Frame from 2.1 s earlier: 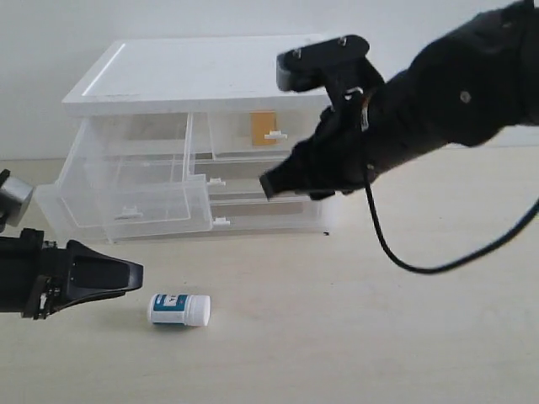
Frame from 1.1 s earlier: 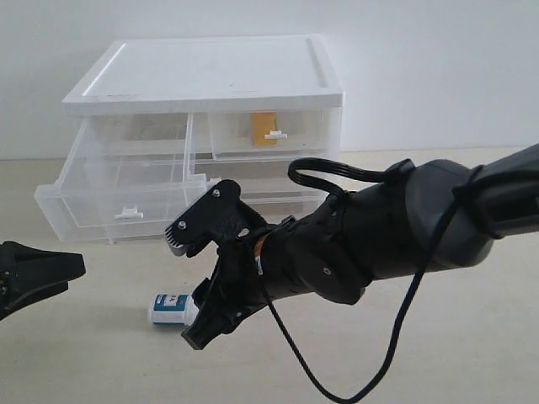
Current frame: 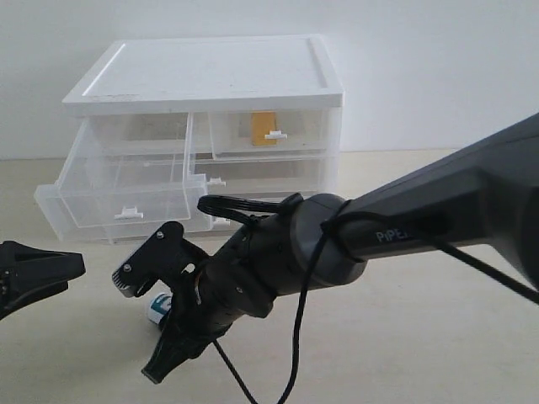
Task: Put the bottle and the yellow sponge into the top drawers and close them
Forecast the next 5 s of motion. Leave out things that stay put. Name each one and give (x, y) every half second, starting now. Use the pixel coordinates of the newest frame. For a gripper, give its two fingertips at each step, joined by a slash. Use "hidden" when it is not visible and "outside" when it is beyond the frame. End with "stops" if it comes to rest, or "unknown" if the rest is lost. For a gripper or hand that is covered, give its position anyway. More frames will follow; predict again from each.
white bottle with teal label: (178, 314) (121, 285) (107, 143) (118, 133) (130, 197) (129, 195) (125, 186) (122, 173) (130, 157) (138, 140) (142, 133)
small clear plastic drawer: (126, 194) (126, 194) (126, 194) (126, 194) (126, 194) (127, 192) (129, 182) (130, 171) (136, 158) (142, 145) (145, 139)
robot's left gripper: (60, 280)/(78, 264) (59, 276)/(77, 261) (59, 276)/(77, 260) (59, 276)/(77, 260) (59, 275)/(77, 259) (64, 267)/(80, 251) (61, 240)/(76, 225) (67, 181)/(81, 165) (78, 151)/(97, 137) (74, 147)/(94, 134) (81, 130)/(98, 117)
robot's right gripper: (176, 343)/(196, 318) (129, 326)/(158, 297) (76, 132)/(116, 112) (107, 154)/(137, 138) (104, 145)/(147, 128) (165, 229)/(210, 210) (146, 228)/(190, 213) (131, 206)/(172, 190) (158, 174)/(195, 162) (164, 139)/(200, 131) (160, 124)/(196, 116)

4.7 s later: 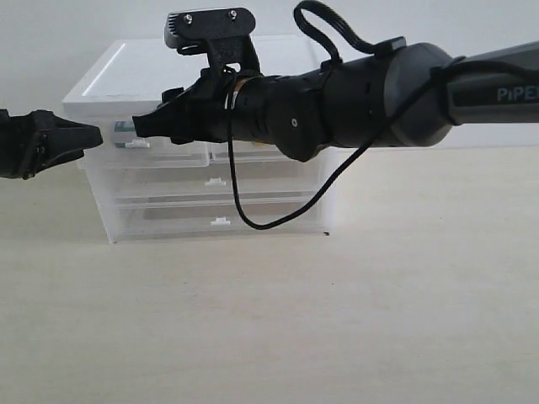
robot's left gripper: (80, 148)/(99, 135) (82, 128)/(98, 114) (91, 130)/(92, 128) (66, 170)/(67, 169) (53, 155)/(54, 154) (49, 151)/(49, 150) outside outside outside outside outside
robot's right gripper: (160, 117)/(197, 110) (162, 132)/(198, 125) (187, 112)/(199, 110) (289, 126)/(289, 126) (328, 153)/(328, 153) stops

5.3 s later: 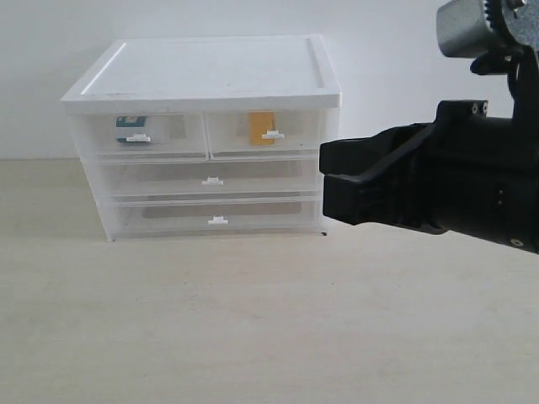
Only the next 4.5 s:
robot's right gripper: (328, 155)/(328, 155) (328, 155)/(328, 155) (443, 168)/(443, 168) outside outside outside stops

